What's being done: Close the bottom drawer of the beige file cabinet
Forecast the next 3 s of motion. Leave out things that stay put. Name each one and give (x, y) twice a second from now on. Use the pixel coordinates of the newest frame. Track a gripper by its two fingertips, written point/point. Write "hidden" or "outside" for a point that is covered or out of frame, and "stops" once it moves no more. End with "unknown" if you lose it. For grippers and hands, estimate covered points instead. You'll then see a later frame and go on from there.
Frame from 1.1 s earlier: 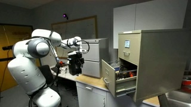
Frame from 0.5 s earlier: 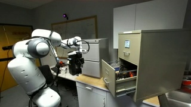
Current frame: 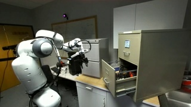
beige file cabinet drawer: (119, 78) (119, 78) (119, 78) (122, 77) (125, 76) (127, 75) (128, 75)
robot gripper: (82, 68)/(87, 67) (90, 71)/(93, 70) (100, 70)/(101, 69) (108, 69)/(109, 67) (113, 67)/(114, 65) (116, 64)/(117, 63) (119, 62)/(120, 61)

